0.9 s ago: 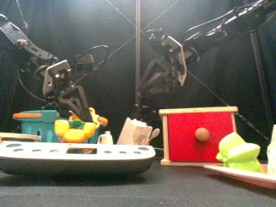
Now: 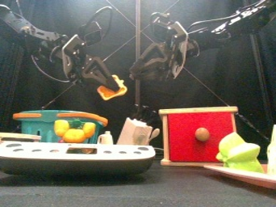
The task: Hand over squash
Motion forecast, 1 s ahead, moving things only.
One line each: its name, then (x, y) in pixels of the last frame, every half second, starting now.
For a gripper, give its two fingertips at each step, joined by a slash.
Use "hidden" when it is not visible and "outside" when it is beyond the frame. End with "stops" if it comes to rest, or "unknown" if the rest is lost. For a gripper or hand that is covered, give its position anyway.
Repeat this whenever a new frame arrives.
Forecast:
orange squash piece: (113, 89) (117, 84) (122, 80)
left gripper: (116, 91)/(119, 88) (122, 86)/(125, 82) (126, 81)/(129, 78)
right gripper: (130, 73)/(132, 78) (129, 66)/(131, 75) (129, 62)/(134, 76)

